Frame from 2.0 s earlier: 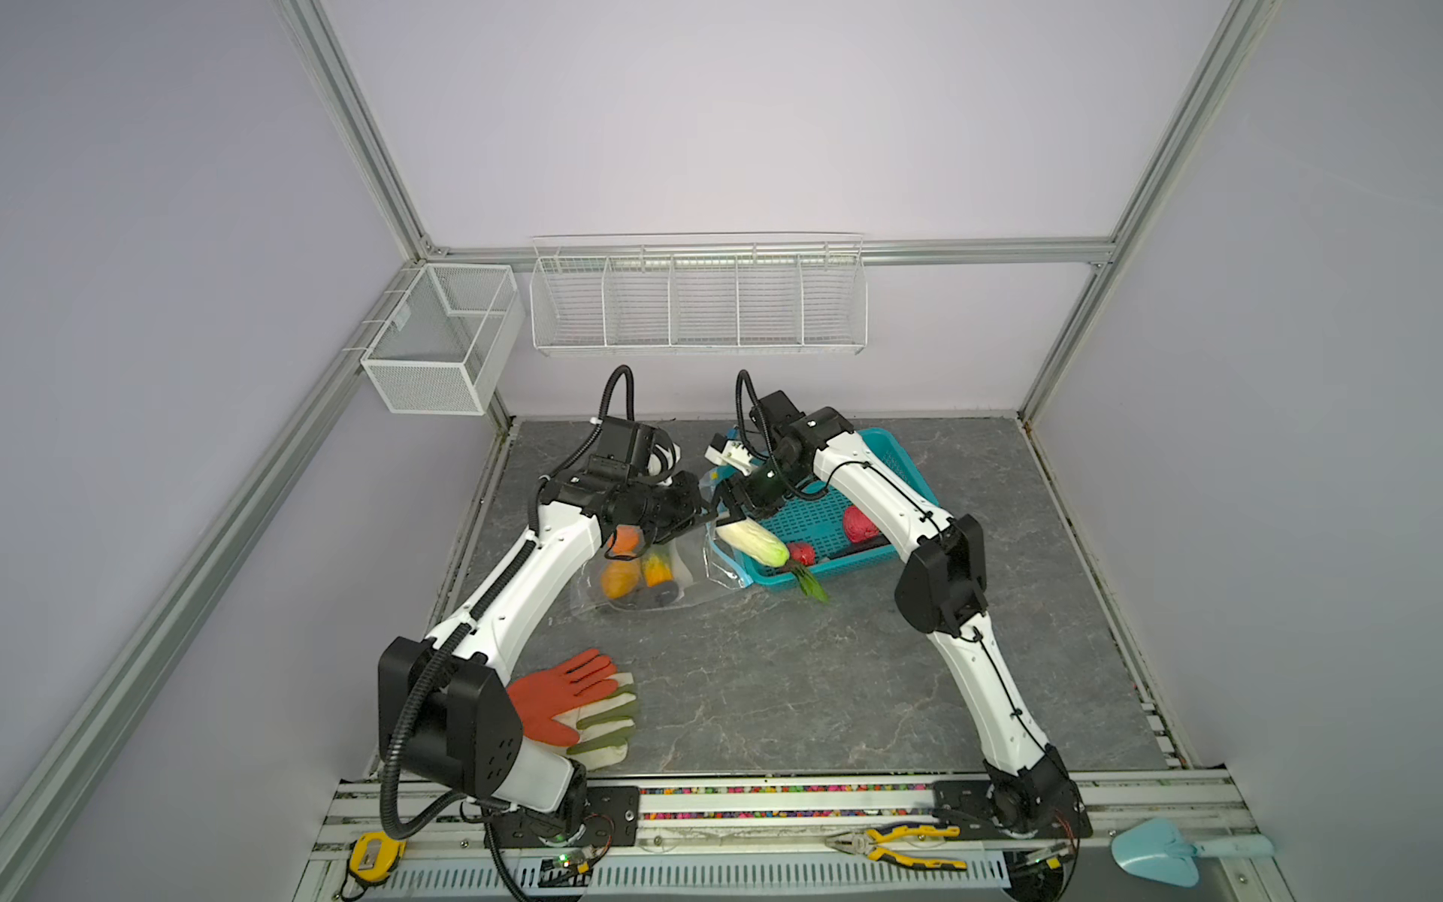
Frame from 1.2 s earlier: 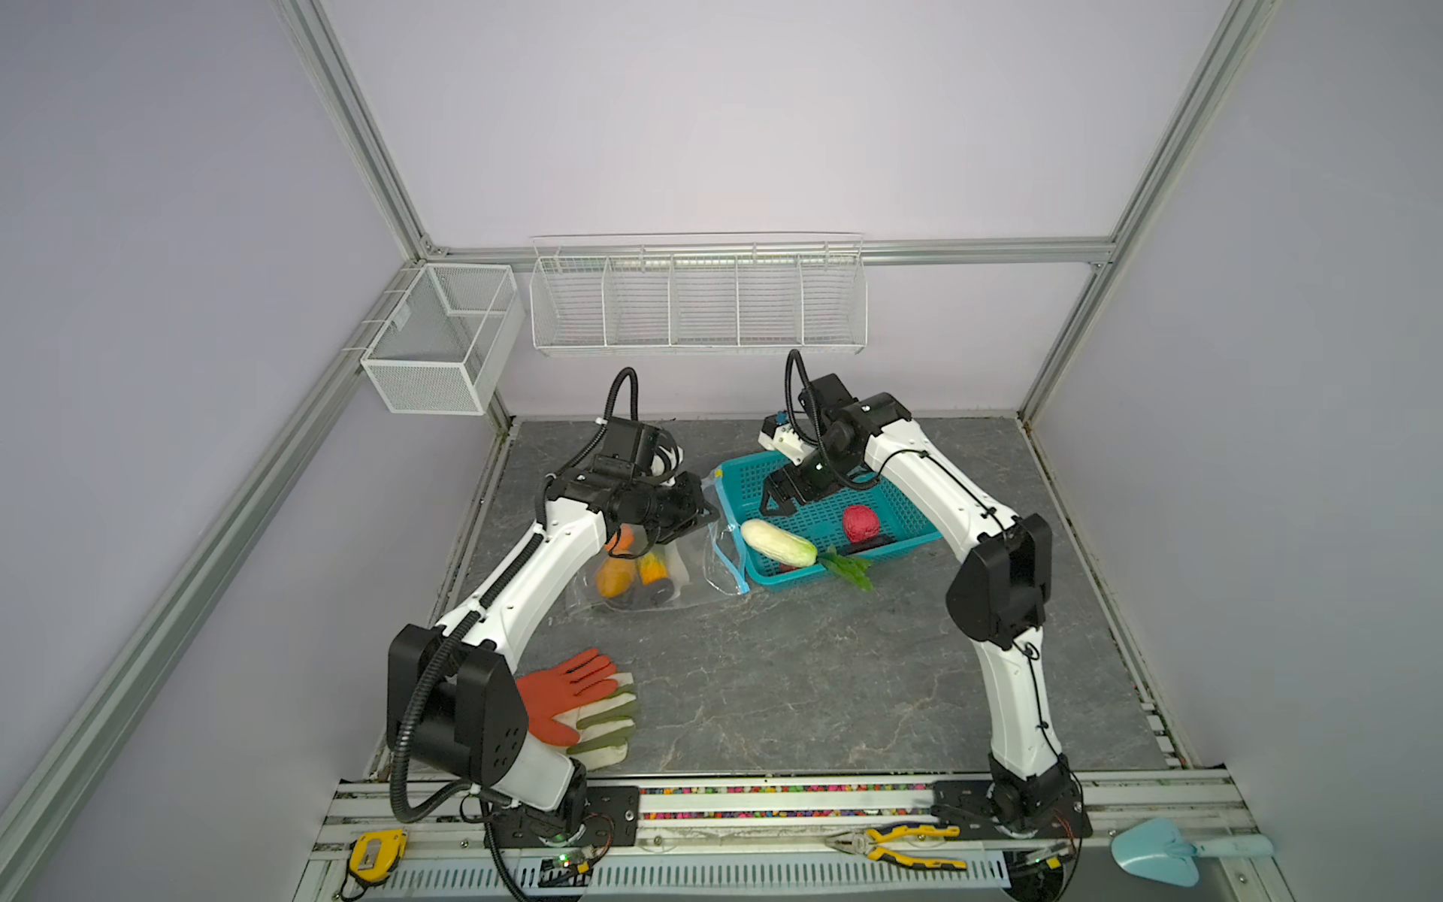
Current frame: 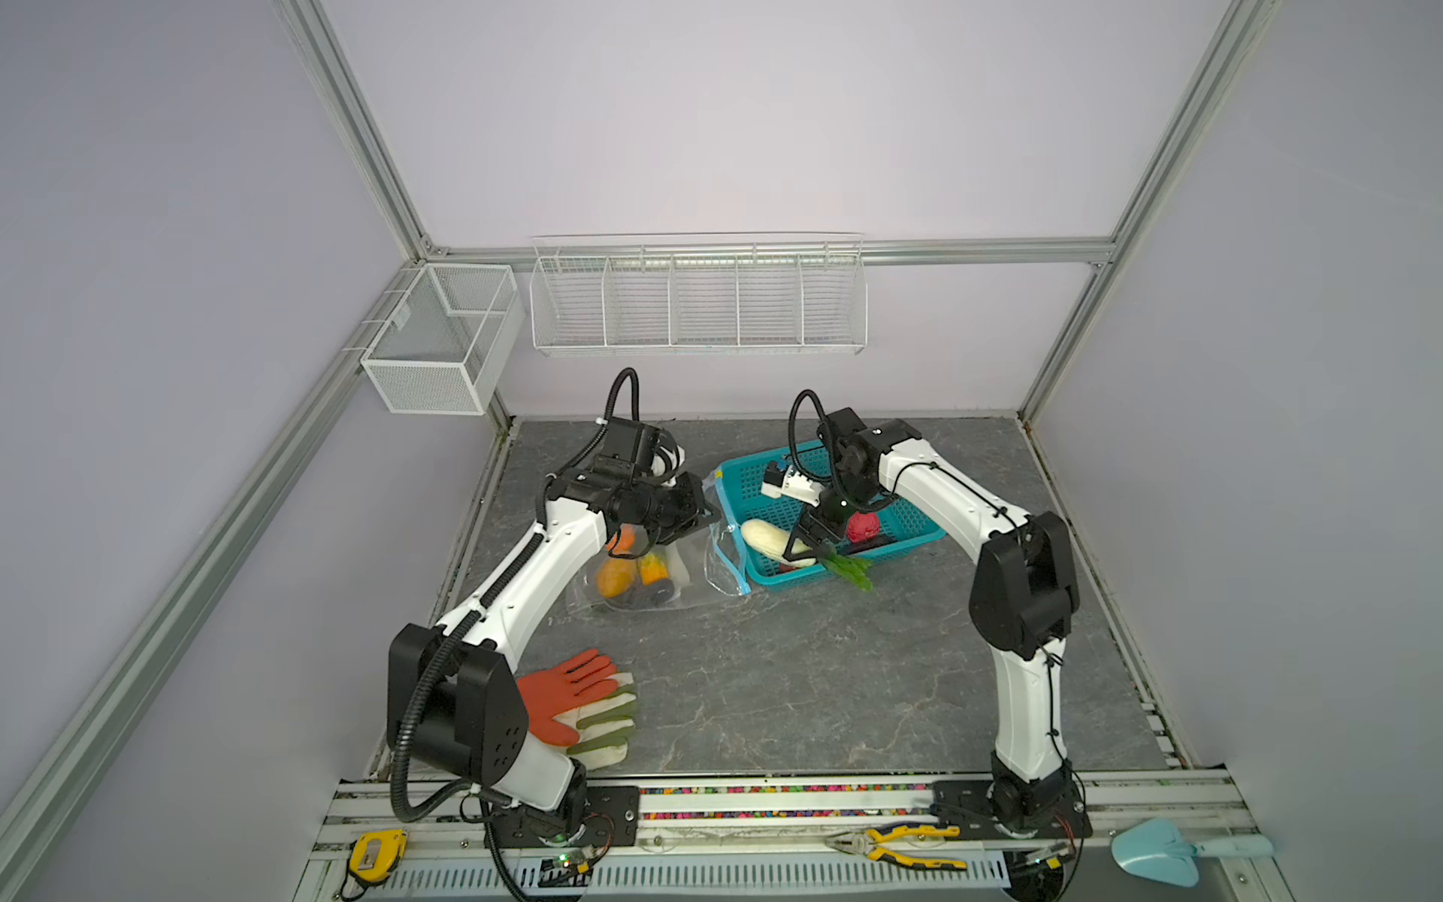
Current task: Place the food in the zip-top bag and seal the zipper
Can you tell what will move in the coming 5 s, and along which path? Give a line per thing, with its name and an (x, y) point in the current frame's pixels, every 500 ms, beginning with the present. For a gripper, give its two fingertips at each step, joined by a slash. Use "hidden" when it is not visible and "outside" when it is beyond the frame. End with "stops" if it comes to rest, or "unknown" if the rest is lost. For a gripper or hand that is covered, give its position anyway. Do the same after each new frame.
white radish with green leaves: (796, 550) (796, 550) (796, 539) (792, 542) (764, 542) (749, 538) (728, 555) (710, 566) (696, 568) (690, 557) (678, 561)
robot's left gripper: (719, 517)/(719, 517) (719, 517)/(719, 517) (718, 517)/(719, 517) (718, 517)/(718, 517) (716, 513)/(716, 513) (718, 518)/(718, 518) (720, 520)/(720, 519) (718, 516)/(718, 516) (707, 505)/(708, 504) (693, 495)/(693, 494) (682, 496)/(683, 496)
robot's right gripper: (788, 559)/(799, 532) (788, 565)/(795, 546) (790, 554)/(797, 538) (785, 559)/(790, 540) (756, 554)/(760, 536) (739, 545)/(745, 529) (718, 552)/(729, 531) (724, 526)/(740, 509) (737, 494)/(756, 484) (724, 512)/(734, 507) (708, 497)/(711, 495)

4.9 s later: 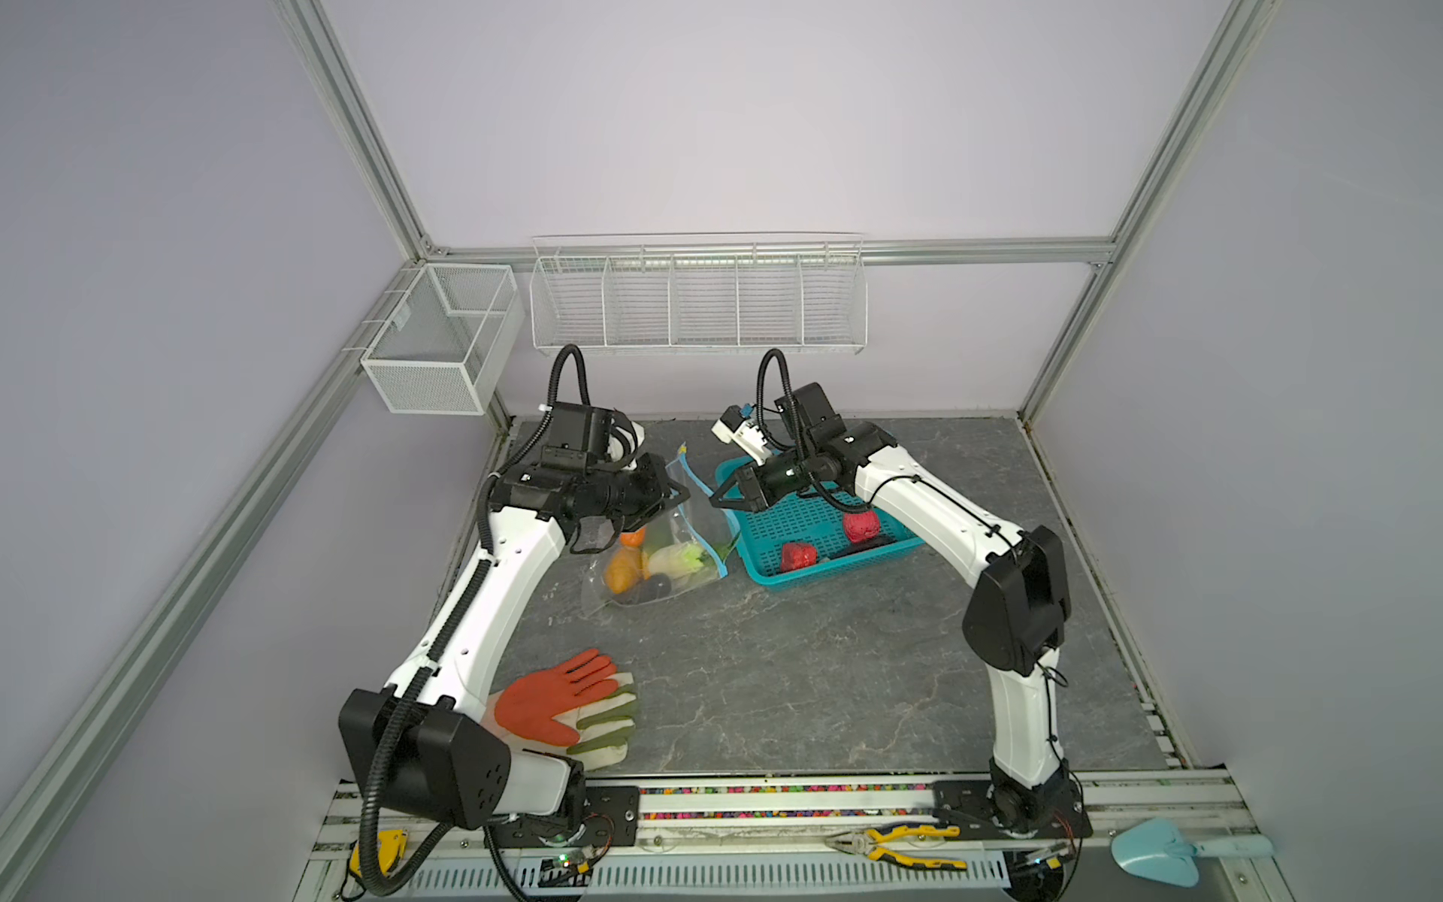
white radish with green leaves: (681, 559) (669, 568) (656, 578) stops
round red fruit: (859, 523) (859, 523) (859, 523) (859, 523) (859, 523) (863, 523) (859, 523) (850, 512) (806, 499) (749, 494) (731, 508)
robot's left gripper: (687, 495)/(687, 495) (645, 482)/(645, 482) (657, 490)/(657, 490) (686, 508)/(687, 508) stops
robot's right gripper: (711, 503)/(715, 501) (698, 484)/(701, 483) (743, 498)/(757, 493) (827, 495)/(859, 485) (840, 512)/(882, 500) (841, 531)/(877, 521) (842, 527)/(870, 519) (836, 519)/(863, 513) (796, 496)/(821, 489) (734, 504)/(754, 492) (710, 520)/(729, 506)

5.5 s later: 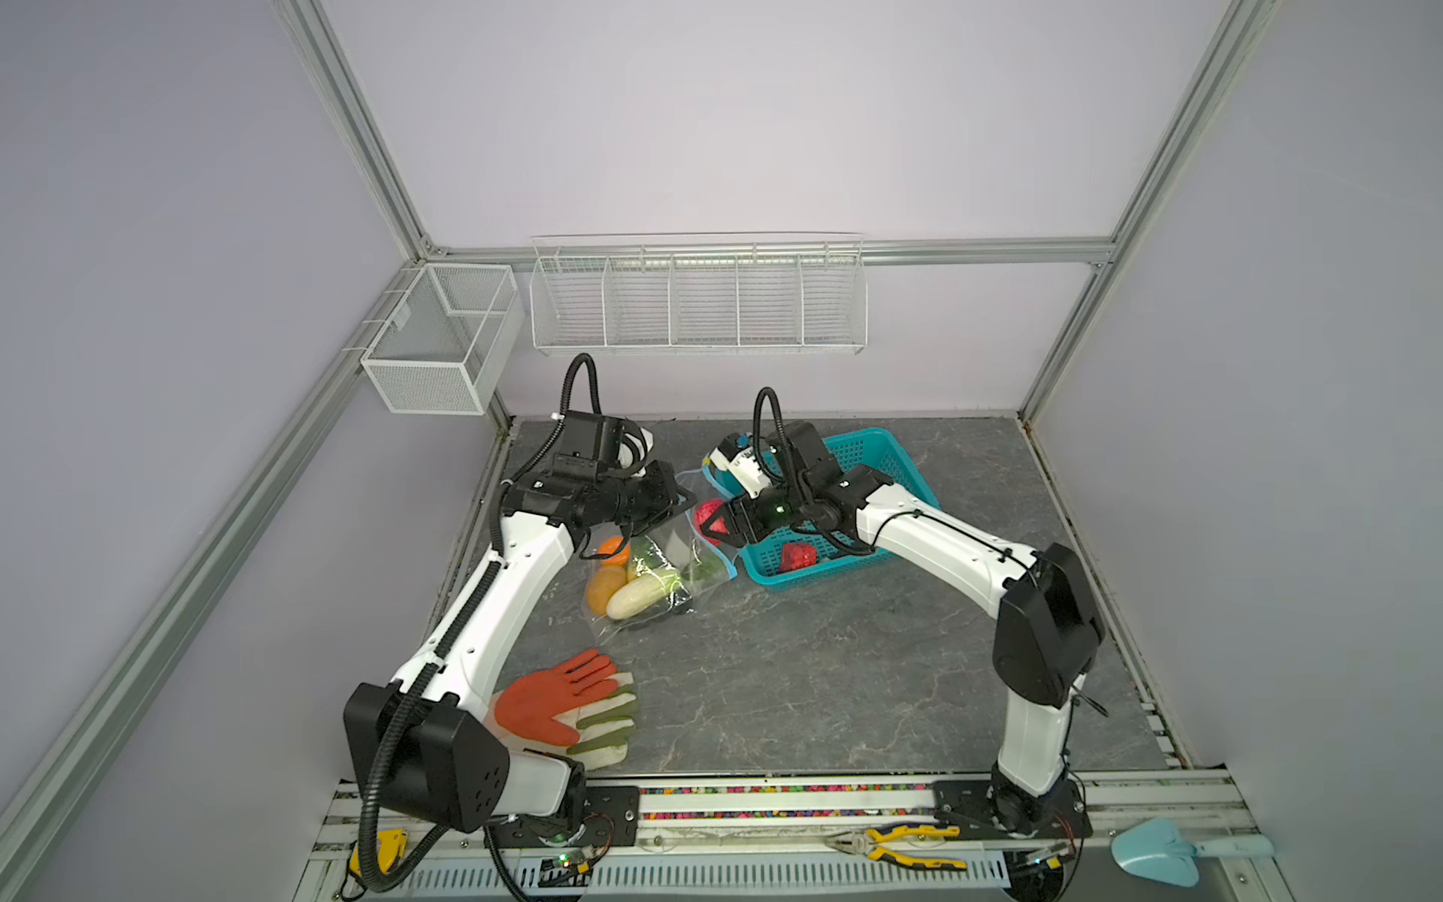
round red fruit: (713, 521) (683, 566) (685, 566) stops
robot's right gripper: (702, 530)/(723, 516) (698, 531)/(724, 514) (717, 522)/(745, 503) (777, 520)/(812, 505) (784, 544)/(819, 530) (784, 554)/(820, 540) (782, 563)/(818, 549) (784, 561)/(813, 551) (785, 552)/(809, 544) stops

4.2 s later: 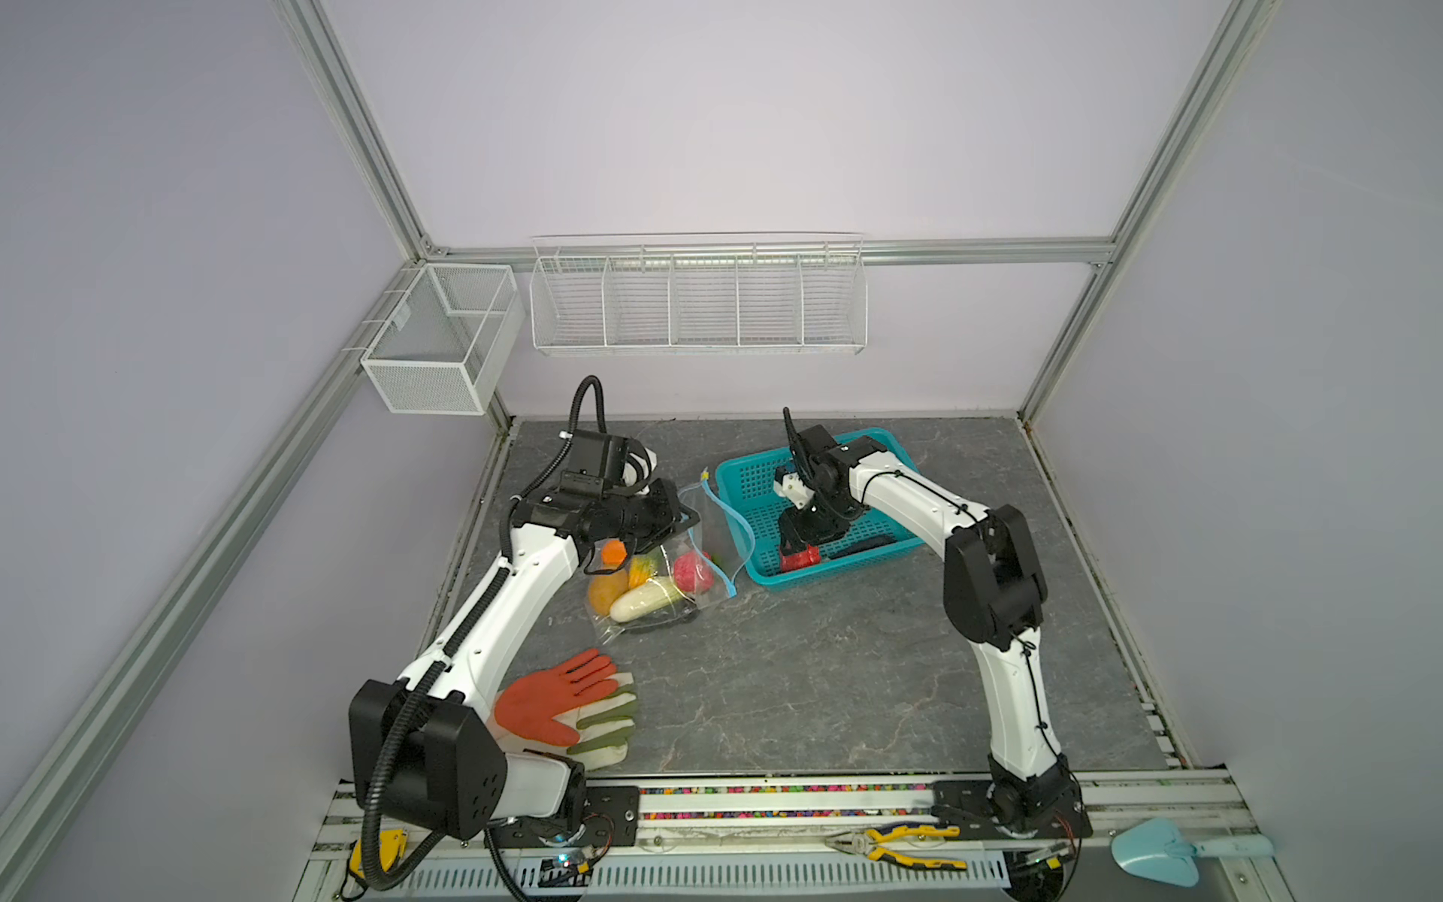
red bell pepper: (800, 555) (800, 552) (799, 550) (798, 548) (803, 532) (798, 523) (798, 497) (766, 500) (726, 510) (718, 524) (713, 534)
robot's right gripper: (785, 552)/(808, 544) (787, 550)/(808, 544) (786, 545)/(807, 539) (785, 539)/(805, 535) (790, 523)/(810, 520) (788, 515)/(807, 514) (791, 492)/(810, 491) (748, 486)/(764, 482) (720, 502)/(736, 497) (703, 512)/(719, 507) (699, 517)/(716, 511)

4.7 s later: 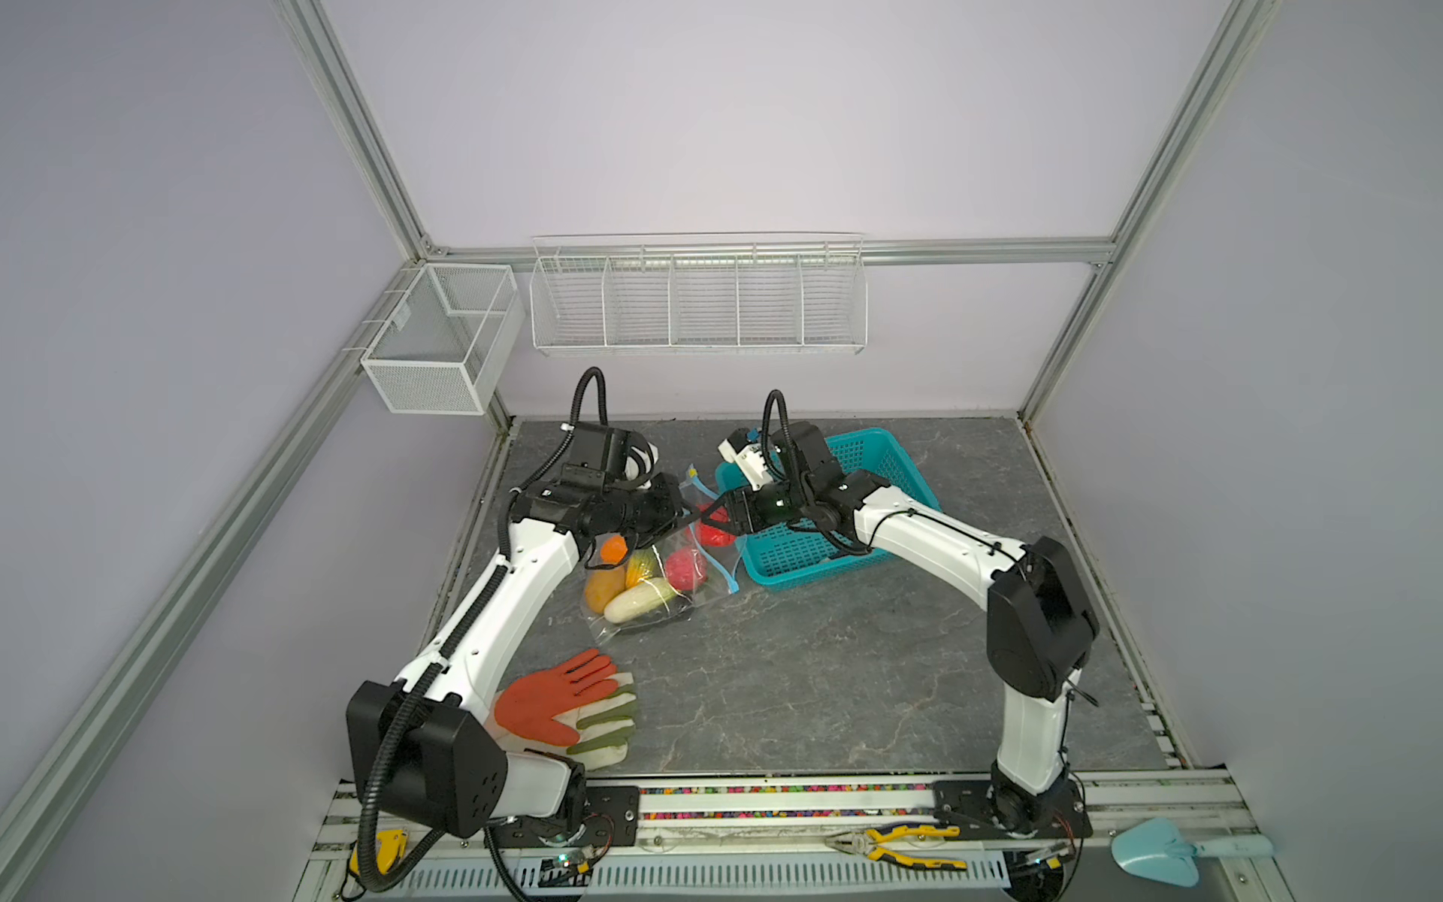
robot's right gripper: (702, 518)/(718, 513) (698, 517)/(718, 510) (695, 518)/(719, 509) (736, 505)/(765, 493) (810, 511)/(843, 505) (850, 514)/(887, 518) (870, 515)/(909, 525) (866, 517)/(907, 531) (862, 521)/(901, 537) (850, 524)/(888, 542) (832, 519)/(868, 538)

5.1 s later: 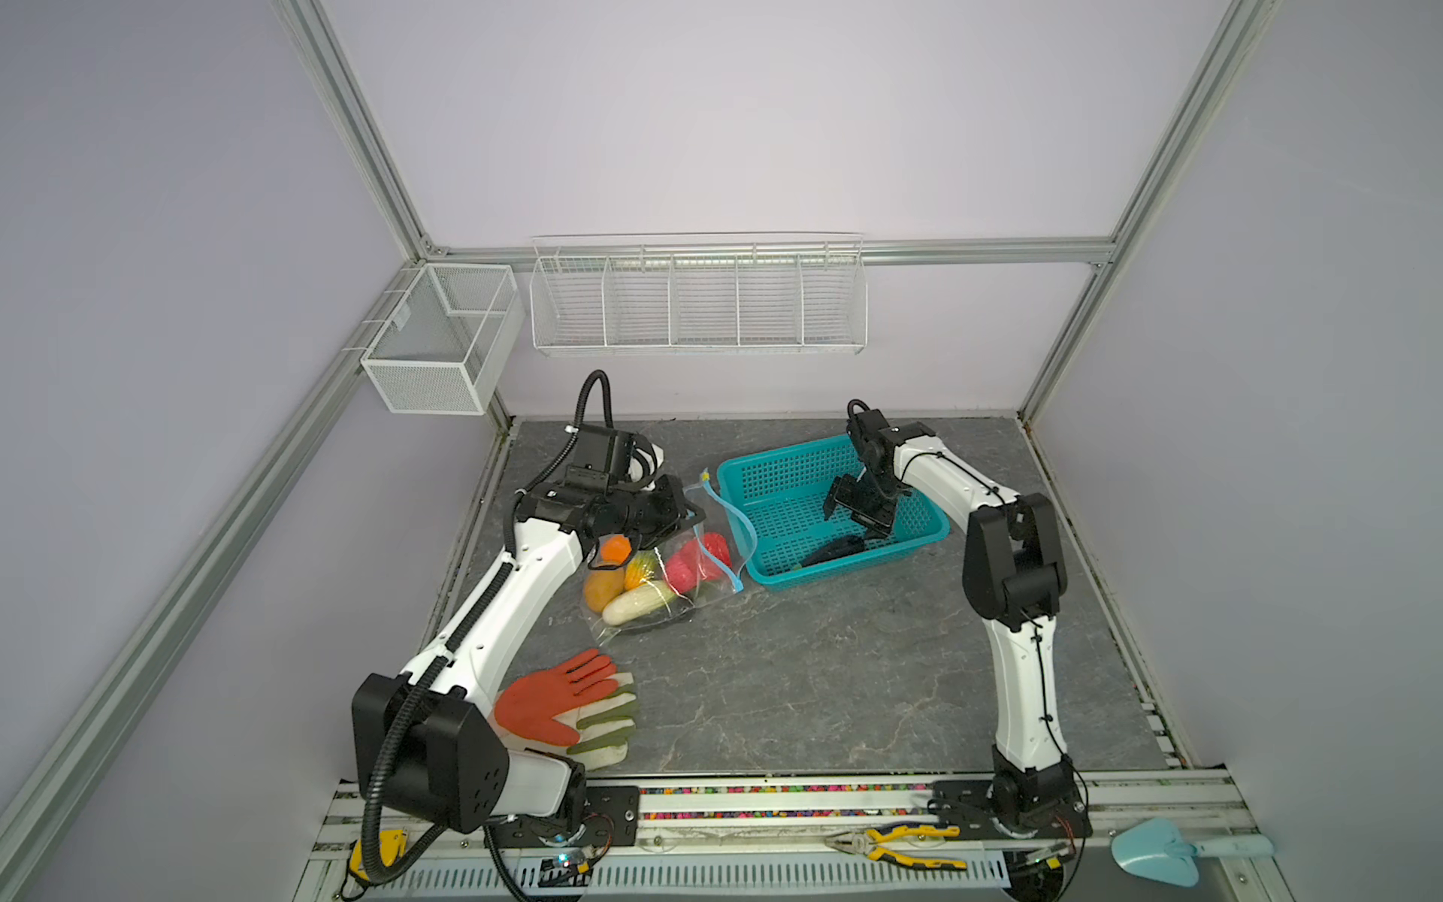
dark eggplant with green stem: (830, 552) (828, 552) (826, 552) (823, 552) (816, 552) (809, 552) (816, 543) (823, 534) (832, 512) (814, 480) (780, 469)
robot's right gripper: (827, 518)/(863, 537) (811, 499)/(846, 517) (825, 515)/(864, 530) (817, 535)/(856, 550) (808, 543)/(842, 559) (806, 538)/(828, 548) (807, 535)/(827, 545) (821, 513)/(841, 524) (830, 488)/(851, 499) (813, 452)/(834, 462) (780, 439)/(801, 447)

